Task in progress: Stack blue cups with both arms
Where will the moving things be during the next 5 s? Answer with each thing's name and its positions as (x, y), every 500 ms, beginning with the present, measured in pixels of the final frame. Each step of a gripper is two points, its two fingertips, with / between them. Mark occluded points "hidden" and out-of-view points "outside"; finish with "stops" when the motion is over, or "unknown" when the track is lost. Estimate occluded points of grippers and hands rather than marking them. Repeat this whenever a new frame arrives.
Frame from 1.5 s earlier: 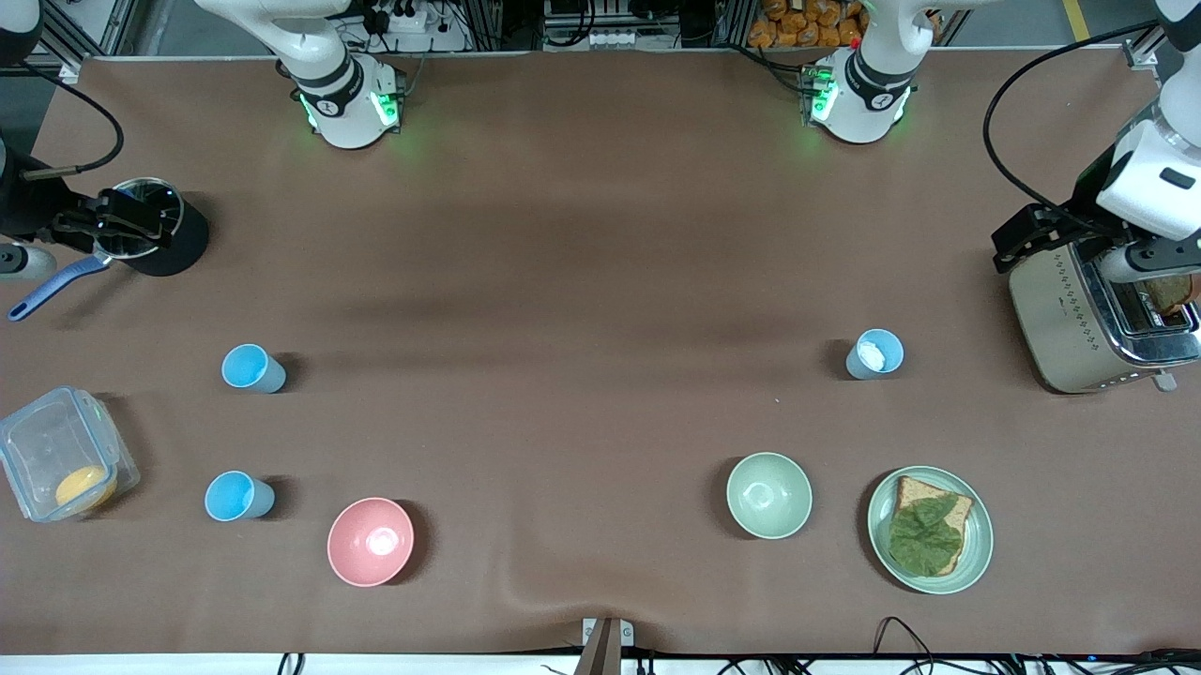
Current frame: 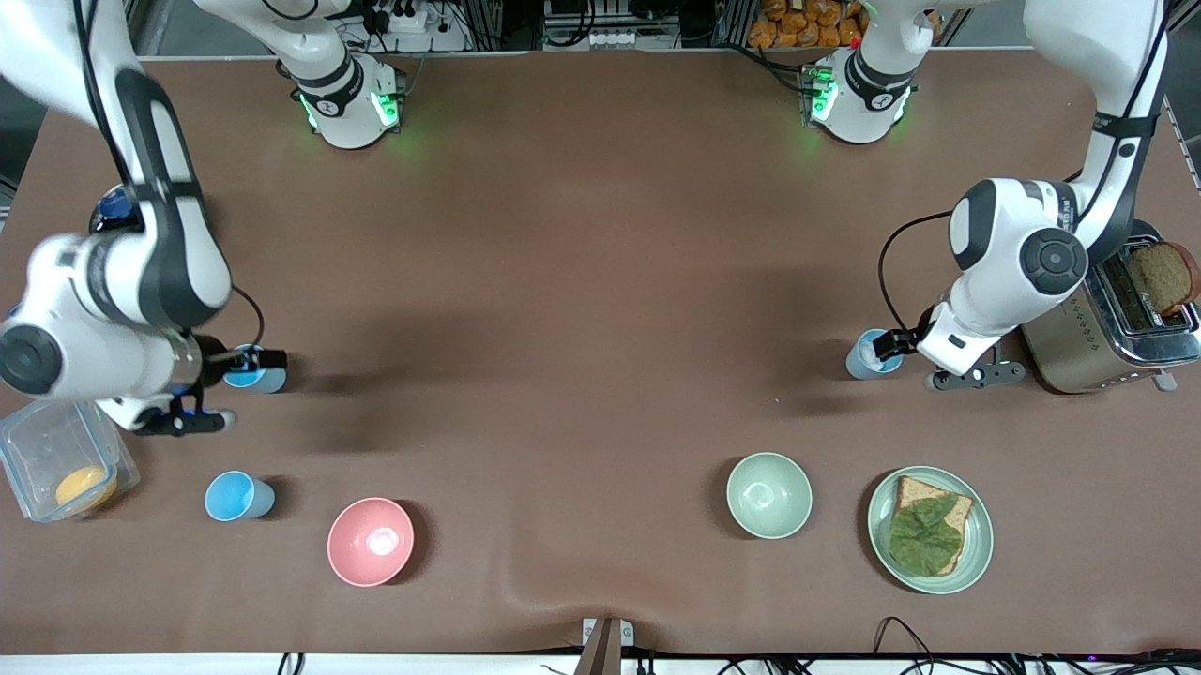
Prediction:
bright blue cup: (253, 369) (253, 369) (253, 369) (253, 369) (253, 365) (263, 356) (349, 337) (451, 316) (541, 298) (570, 300) (594, 292)
pale blue cup: (874, 354) (838, 352) (801, 351) (762, 348) (640, 304) (596, 293) stops
robot's left gripper: (882, 357)/(933, 350) (875, 354)/(906, 350) (875, 358)/(877, 358) (778, 350)/(779, 350) (646, 302)/(648, 302) (607, 292)/(611, 292) (608, 310)/(647, 303) (734, 318)/(797, 306) (867, 322)/(937, 313) (903, 300)/(977, 292) (948, 296)/(1024, 288)
robot's right gripper: (227, 366)/(281, 362) (203, 377)/(251, 366) (197, 375)/(244, 360) (205, 377)/(244, 363) (225, 370)/(229, 368) (238, 363)/(240, 362) (304, 336)/(306, 336) (411, 316)/(413, 316) (523, 291)/(526, 291) (553, 295)/(555, 296) (574, 286)/(576, 286)

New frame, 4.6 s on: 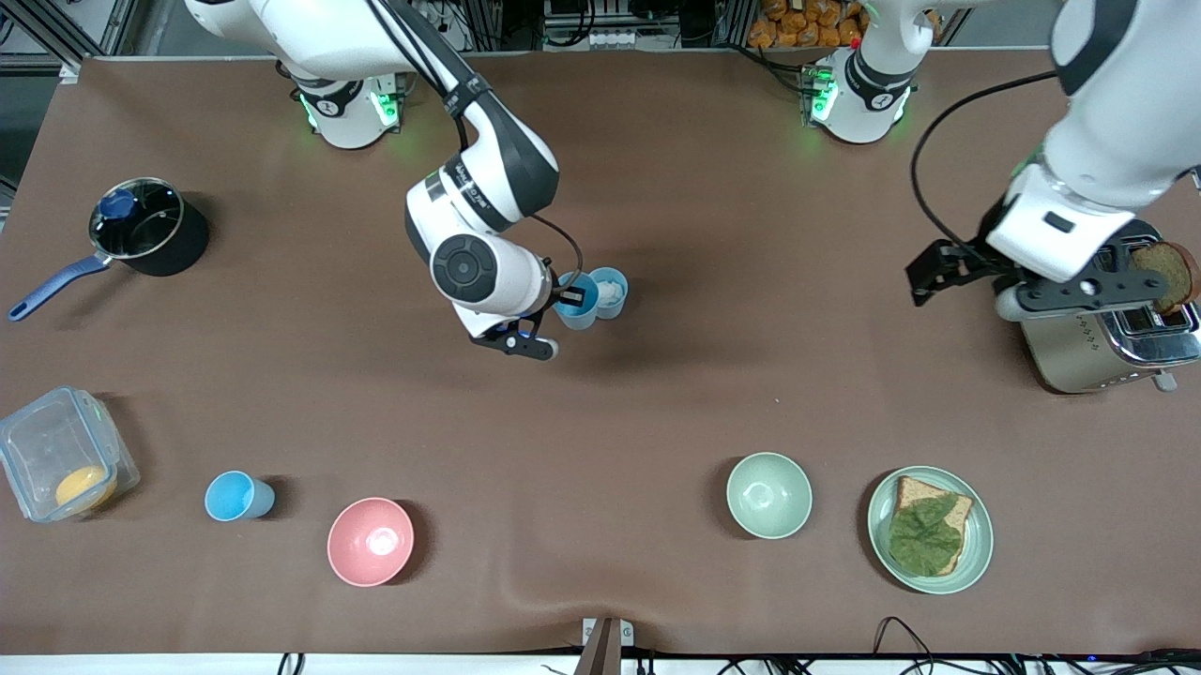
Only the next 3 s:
bright blue cup: (576, 300) (599, 290) (600, 285) (603, 279) (613, 264) (612, 268) (603, 281)
robot's left gripper: (919, 300)/(994, 293) (950, 295)/(1026, 287) (948, 292)/(1023, 283) (947, 288)/(1022, 279) (947, 286)/(1022, 276) (950, 286)/(1024, 276) (961, 286)/(1036, 275)
robot's right gripper: (558, 294)/(560, 294) (577, 283)/(579, 284) (580, 279)/(583, 280) (581, 273)/(583, 273) (587, 260)/(589, 261) (593, 258)/(596, 259) (580, 275)/(582, 275)

